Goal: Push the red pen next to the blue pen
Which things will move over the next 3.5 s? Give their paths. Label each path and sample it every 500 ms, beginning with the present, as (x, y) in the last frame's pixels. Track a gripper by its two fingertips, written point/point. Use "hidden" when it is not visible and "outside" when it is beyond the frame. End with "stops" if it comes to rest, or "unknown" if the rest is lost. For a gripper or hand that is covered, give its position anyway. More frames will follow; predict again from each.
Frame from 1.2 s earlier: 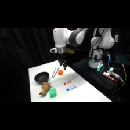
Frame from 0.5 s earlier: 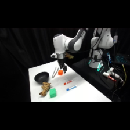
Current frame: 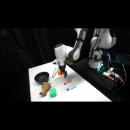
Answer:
red marker pen: (68, 82) (68, 82) (68, 82) (69, 83) (70, 85) (72, 87) stops
black robot gripper: (62, 73)/(65, 77) (63, 75)/(67, 79) (64, 76)/(68, 81) (64, 77)/(68, 82) (66, 79)/(71, 84) (68, 81)/(73, 86) (69, 80)/(75, 85) (69, 76)/(75, 80)

